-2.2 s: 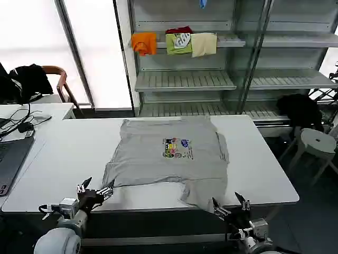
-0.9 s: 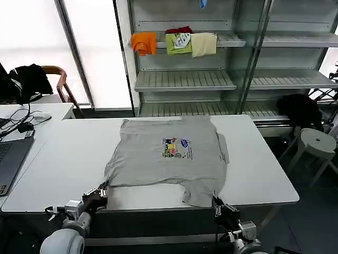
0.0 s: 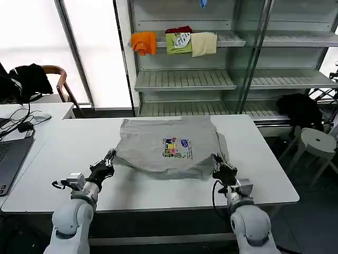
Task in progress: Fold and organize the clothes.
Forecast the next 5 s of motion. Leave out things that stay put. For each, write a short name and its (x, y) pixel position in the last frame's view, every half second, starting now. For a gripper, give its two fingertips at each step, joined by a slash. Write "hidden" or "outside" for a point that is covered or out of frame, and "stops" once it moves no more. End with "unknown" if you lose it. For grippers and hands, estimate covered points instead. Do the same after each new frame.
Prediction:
gray printed shirt: (171, 147) (169, 143) (169, 141) (169, 141) (169, 141) (169, 141) (169, 141) (169, 141) (168, 146) (163, 159) (160, 168)
robot's left gripper: (113, 149)/(113, 149) (113, 139)/(114, 139) (106, 141)/(121, 139) (108, 141)/(123, 141) (106, 146)/(123, 146) (105, 152)/(122, 152) (115, 155)/(116, 155) (116, 158)/(116, 158) (111, 159)/(111, 159) (98, 175)/(98, 175) (81, 194)/(101, 193)
robot's right gripper: (213, 145)/(213, 145) (209, 131)/(209, 131) (198, 131)/(213, 128) (200, 126)/(215, 124) (208, 138)/(224, 135) (215, 155)/(231, 152) (222, 157)/(222, 157) (220, 157)/(220, 157) (219, 162)/(219, 162) (219, 177)/(219, 177) (209, 190)/(228, 186)

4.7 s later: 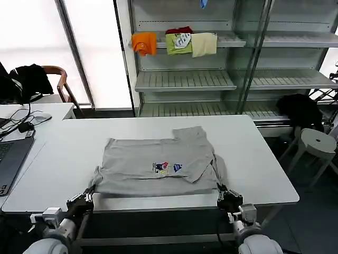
gray printed shirt: (161, 166) (159, 170) (158, 171) (158, 171) (158, 171) (158, 171) (158, 171) (158, 170) (158, 169) (157, 169) (157, 175)
robot's left gripper: (93, 185)/(93, 185) (77, 194)/(97, 193) (77, 174)/(98, 173) (96, 145)/(114, 147) (102, 137)/(118, 138) (101, 140)/(116, 142) (107, 143)/(112, 144) (112, 145)/(113, 145) (112, 139)/(112, 139) (108, 138)/(109, 138) (104, 152)/(104, 152)
robot's right gripper: (218, 184)/(218, 184) (213, 187)/(233, 183) (208, 159)/(227, 155) (192, 130)/(208, 127) (188, 130)/(202, 128) (189, 133)/(203, 130) (196, 134)/(196, 134) (195, 135)/(195, 135) (192, 126)/(192, 126) (196, 130)/(196, 130) (203, 149)/(203, 149)

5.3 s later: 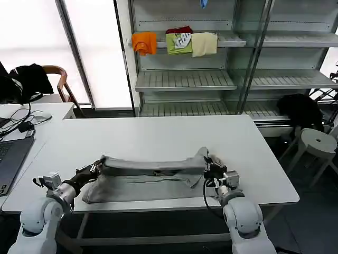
gray printed shirt: (157, 179) (158, 180) (158, 180) (158, 180) (159, 180) (159, 180) (146, 178) (114, 173) (95, 171) (120, 175) (120, 175)
robot's left gripper: (103, 158)/(103, 158) (98, 166)/(114, 167) (95, 169)/(111, 170) (89, 173)/(107, 173) (94, 176)/(100, 176) (99, 177)/(100, 177) (95, 169)/(95, 169) (47, 151)/(47, 151) (50, 141)/(50, 141) (117, 154)/(117, 154) (131, 159)/(149, 165)
robot's right gripper: (205, 156)/(205, 156) (199, 166)/(217, 162) (212, 168)/(229, 164) (223, 155)/(243, 153) (230, 144)/(249, 144) (232, 141)/(251, 142) (236, 141)/(255, 143) (234, 143)/(253, 145) (233, 147)/(252, 148) (234, 149)/(253, 150) (231, 151)/(250, 151)

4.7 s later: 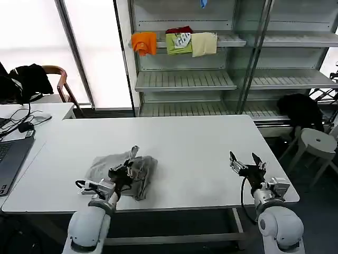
gray printed shirt: (120, 175) (119, 176) (119, 176) (119, 176) (119, 176) (120, 176) (118, 175) (94, 168) (36, 148) (55, 161) (98, 163)
robot's left gripper: (131, 158)/(131, 158) (137, 163)/(155, 169) (149, 167)/(167, 173) (109, 154)/(128, 156) (85, 166)/(103, 166) (93, 172)/(94, 172) (97, 172)/(98, 172) (75, 160)/(75, 160) (18, 129)/(18, 129) (65, 150)/(66, 150) (115, 154)/(115, 155)
robot's right gripper: (232, 150)/(251, 151) (231, 151)/(250, 152) (231, 152)/(250, 153) (229, 153)/(248, 153) (228, 154)/(246, 154) (227, 154)/(246, 154) (228, 154)/(247, 154) (229, 154)/(247, 154) (225, 156)/(243, 156) (231, 163)/(248, 163) (234, 162)/(252, 163)

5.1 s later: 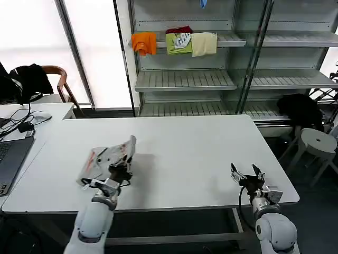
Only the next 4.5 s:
gray printed shirt: (107, 162) (137, 162) (148, 162) (150, 162) (153, 162) (155, 161) (163, 162) (171, 162) stops
robot's left gripper: (124, 154)/(125, 154) (159, 148)/(176, 154) (150, 139)/(168, 145) (103, 140)/(122, 142) (81, 148)/(101, 148) (72, 152)/(91, 150) (72, 157)/(92, 155) (72, 160)/(91, 158) (75, 159)/(95, 156) (79, 163)/(98, 161)
robot's right gripper: (233, 162)/(251, 162) (227, 160)/(245, 160) (195, 158)/(212, 157) (171, 154)/(186, 155) (177, 160)/(177, 160) (180, 159)/(180, 159) (197, 155)/(197, 155) (198, 157)/(215, 154) (234, 157)/(254, 153) (240, 160)/(260, 155)

